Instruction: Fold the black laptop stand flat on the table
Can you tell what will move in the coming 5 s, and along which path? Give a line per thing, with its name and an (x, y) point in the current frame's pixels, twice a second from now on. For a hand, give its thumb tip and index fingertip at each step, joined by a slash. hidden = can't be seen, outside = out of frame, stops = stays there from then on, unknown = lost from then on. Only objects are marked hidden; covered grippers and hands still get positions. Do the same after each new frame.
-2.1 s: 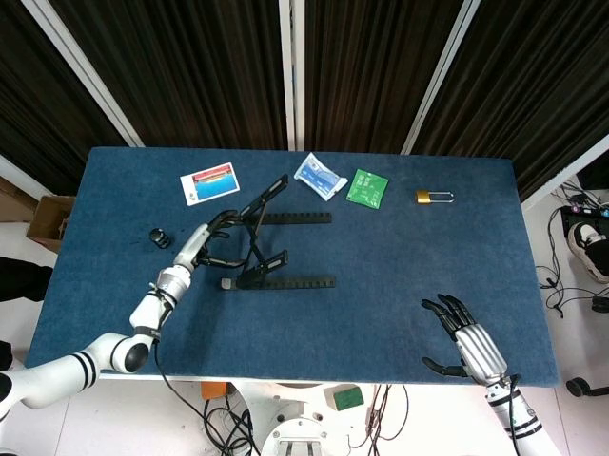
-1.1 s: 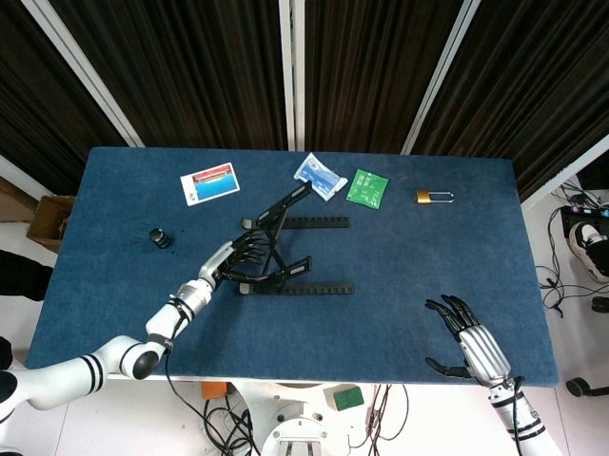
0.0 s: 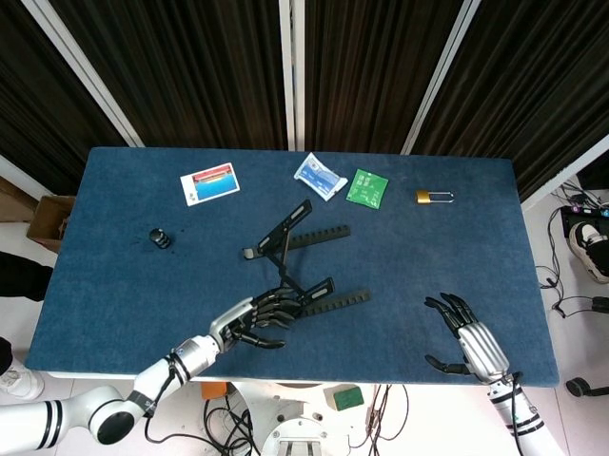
left robot hand: (285, 344)/(298, 303) (269, 333)/(282, 288) (225, 287)/(227, 239) (191, 281)/(184, 230) (179, 299)/(173, 246) (185, 293)/(178, 242) (185, 292)/(179, 241) (182, 294)/(176, 243) (179, 297)/(173, 245) (177, 298)/(171, 246) (181, 299)/(177, 247)
right robot hand: (425, 356)/(424, 302) (420, 355)/(417, 300) (380, 350)/(372, 292) (320, 350)/(304, 287) (292, 370)/(266, 307) (304, 360)/(281, 297) (303, 372)/(275, 312) (301, 384)/(272, 323) (293, 392)/(265, 330) (257, 378)/(235, 310) (291, 360)/(280, 290)

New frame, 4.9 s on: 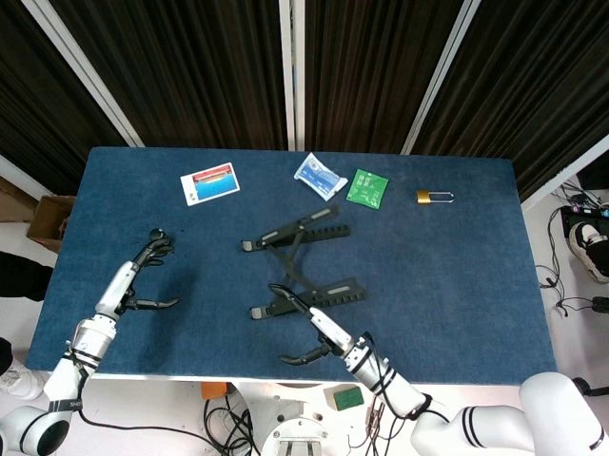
black folding laptop stand: (304, 265) (303, 271) (303, 271) (300, 273) (296, 285) (299, 317) (304, 320) (304, 320) (304, 320) (302, 317) (299, 323)
left robot hand: (179, 299)/(174, 248) (186, 300)/(185, 245) (186, 304)/(183, 249) (179, 307)/(175, 252) (179, 308)/(175, 254) (186, 308)/(185, 255) (208, 307)/(218, 262) (251, 308)/(246, 275) (265, 311)/(256, 284) (272, 316)/(265, 288) (284, 323)/(277, 295)
right robot hand: (279, 357)/(268, 286) (323, 345)/(309, 288) (324, 298)/(306, 259) (300, 280)/(282, 245) (289, 298)/(266, 265) (305, 338)/(275, 303) (344, 339)/(306, 299) (362, 335)/(323, 294) (352, 331)/(316, 292) (344, 324)/(312, 286) (336, 319)/(303, 279)

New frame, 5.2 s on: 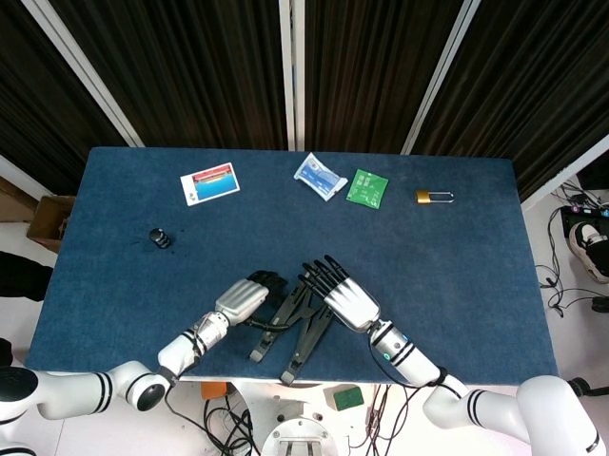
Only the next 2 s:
black folding laptop stand: (298, 325) (299, 322) (290, 317) (291, 312) (292, 312)
left robot hand: (289, 326)/(283, 297) (261, 296)/(256, 265) (224, 290)/(217, 256) (197, 287)/(188, 253) (135, 298)/(127, 256)
right robot hand: (332, 316)/(299, 276) (325, 333)/(288, 291) (311, 328)/(272, 296) (314, 318)/(281, 288) (392, 303)/(373, 256)

